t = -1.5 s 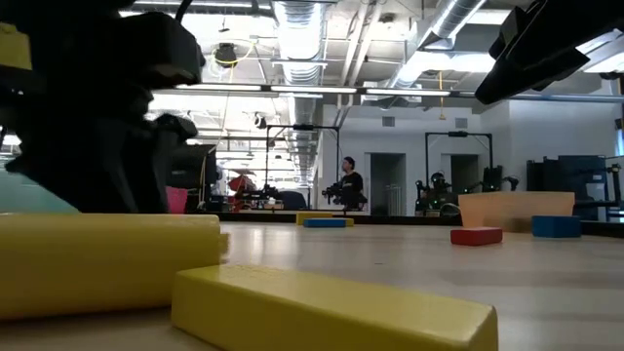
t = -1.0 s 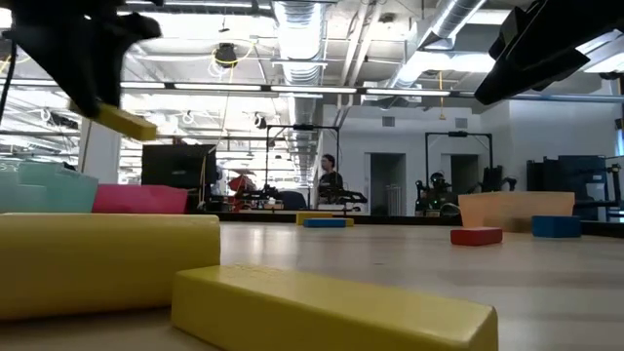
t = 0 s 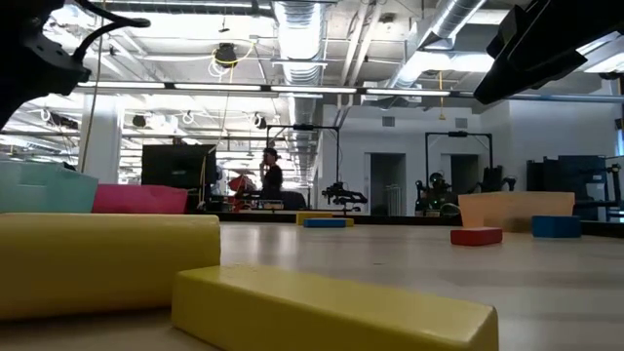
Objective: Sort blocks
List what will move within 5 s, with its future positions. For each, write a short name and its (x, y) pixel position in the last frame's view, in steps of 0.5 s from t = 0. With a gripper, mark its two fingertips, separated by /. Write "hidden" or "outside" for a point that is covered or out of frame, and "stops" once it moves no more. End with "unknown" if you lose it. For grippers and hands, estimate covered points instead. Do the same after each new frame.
flat blue block: hidden hidden hidden hidden hidden hidden hidden hidden hidden (615, 171) (475, 132)
robot's left gripper: outside outside (126, 86)/(79, 71) (212, 22)/outside outside outside outside outside (232, 2)/outside (224, 7)/outside (219, 28)/outside
robot's right gripper: (511, 64)/(478, 96) (511, 64)/(478, 97) (578, 68)/(526, 114) outside outside outside outside outside outside outside (437, 124)/(441, 118)

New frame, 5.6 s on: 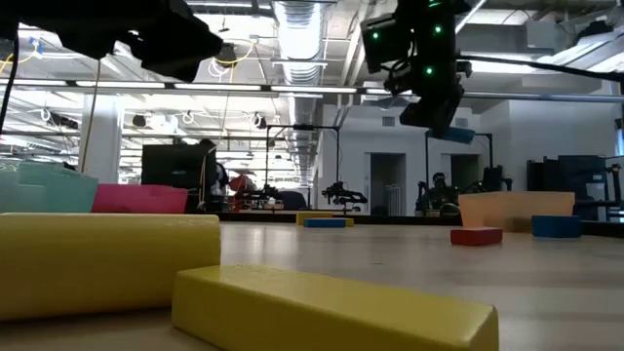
flat blue block: (450, 133) (457, 117) (489, 160) (507, 184) (507, 185) (507, 185) hidden hidden hidden hidden hidden
robot's left gripper: (213, 47)/(158, 17) (206, 68)/(151, 40) (205, 68)/(151, 39) (206, 68)/(151, 40) (206, 69)/(151, 40) (202, 77)/(148, 49) (191, 87)/(133, 57) (11, 161)/outside outside outside outside
robot's right gripper: (440, 135)/(443, 129) (446, 117)/(451, 114) (483, 164)/(488, 162) (492, 181)/(498, 179) (493, 183)/(499, 181) (493, 185)/(507, 181) (486, 185)/(504, 180) (472, 182)/(487, 178) (462, 178)/(474, 175) (454, 164)/(460, 166) (436, 121)/(435, 134)

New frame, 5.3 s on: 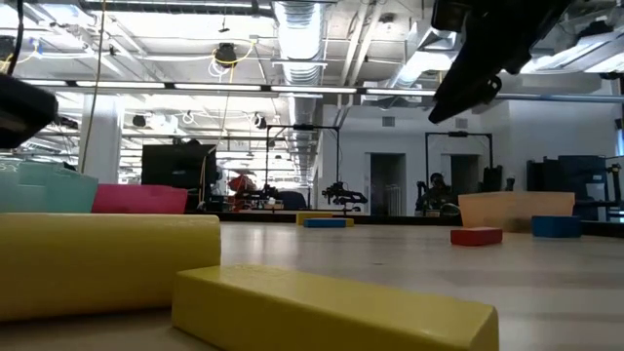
red block: hidden hidden hidden hidden (133, 157) (164, 93) (158, 85) (150, 123) (146, 162) hidden hidden
robot's left gripper: outside outside outside (5, 253)/outside (159, 155)/(140, 165) (189, 88)/(182, 93) (169, 79)/(170, 83) (149, 128)/(150, 133) (154, 159)/(158, 162) (154, 161)/(160, 164) (160, 163)/(169, 164)
robot's right gripper: (435, 101)/(431, 120) (435, 88)/(429, 110) (429, 68)/(422, 94) (435, 42)/(423, 75) (440, 38)/(425, 72) (473, 100)/(459, 118) (481, 118)/(470, 130) (510, 89)/(487, 111) (504, 50)/(477, 84) (475, 106)/(442, 135) (434, 106)/(393, 149)

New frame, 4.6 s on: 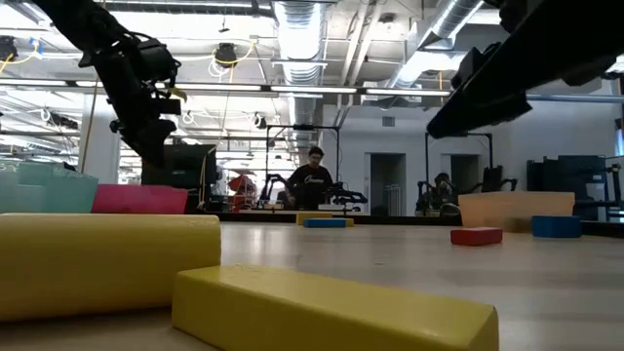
red block: (476, 236) (476, 236) (476, 236) (476, 236) (476, 236) (476, 236) (476, 236) (476, 236) (476, 236) (473, 236) (461, 236)
robot's left gripper: (153, 161)/(160, 165) (164, 163)/(173, 163) (186, 160)/(191, 157) (198, 151)/(196, 143) (186, 133)/(171, 116) (134, 111)/(98, 80) (51, 91)/outside outside (4, 75)/outside (28, 78)/outside (39, 78)/outside
robot's right gripper: (465, 99)/(431, 133) (420, 118)/(382, 160) (293, 114)/(279, 167) (256, 81)/(253, 146) (252, 68)/(247, 138) (409, 232)/(377, 240) (495, 173)/(460, 183) (506, 182)/(478, 181) (492, 195)/(471, 187) (495, 228)/(475, 217) (488, 240)/(469, 230)

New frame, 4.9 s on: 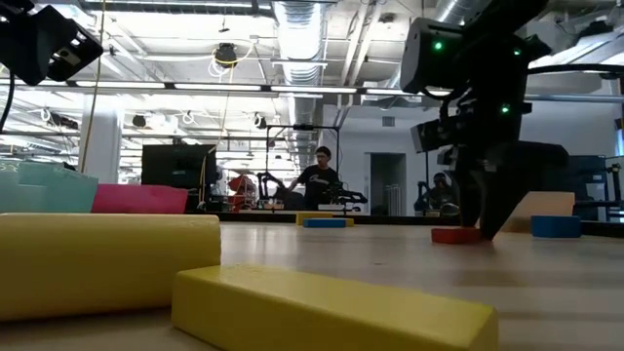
red block: (461, 236) (460, 234) (456, 233) (444, 237) stops
thick blue block: (556, 226) (556, 226) (556, 226) (556, 226) (556, 226) (556, 226) (556, 226) (573, 227) (582, 227) stops
robot's left gripper: (38, 78)/outside (96, 66)/(38, 34) (157, 62)/(128, 43) (209, 49)/(195, 32) (216, 112)/(194, 104) (224, 125)/(202, 122) (227, 126)/(206, 124) (229, 128)/(210, 126) (238, 120)/(220, 116) stops
robot's right gripper: (486, 239)/(468, 229) (478, 237)/(467, 232) (463, 224)/(457, 222) (410, 157)/(404, 159) (468, 218)/(456, 213) (469, 219)/(455, 216) (522, 218)/(507, 203) (558, 230)/(541, 214) (580, 231)/(558, 213) (568, 227)/(550, 207) (596, 231)/(579, 210)

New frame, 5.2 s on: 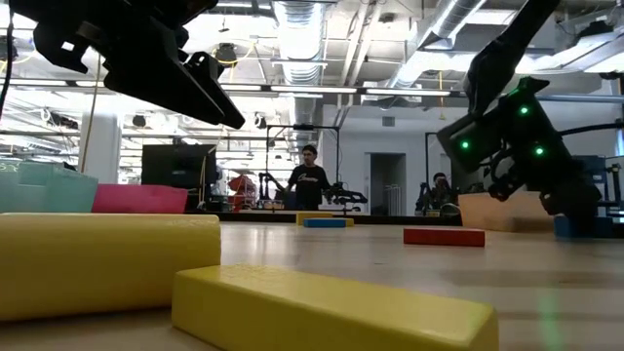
thick blue block: (584, 227) (589, 228) (549, 213) (437, 175) (353, 70) (321, 25) (325, 31) hidden hidden hidden hidden
robot's left gripper: (239, 122)/(219, 119) (238, 122)/(218, 119) (241, 117)/(220, 115) (271, 68)/(254, 58) (300, 41)/(296, 25) (310, 7)/outside (318, 12)/outside (321, 5)/outside outside outside outside
robot's right gripper: (596, 231)/(581, 211) (597, 238)/(585, 224) (565, 233)/(559, 227) (432, 173)/(429, 174) (351, 64)/(348, 74) (316, 9)/(314, 22) (316, 12)/(315, 24) (323, 21)/(322, 33) (341, 40)/(339, 55) (324, 26)/(323, 42) (322, 28)/(321, 35)

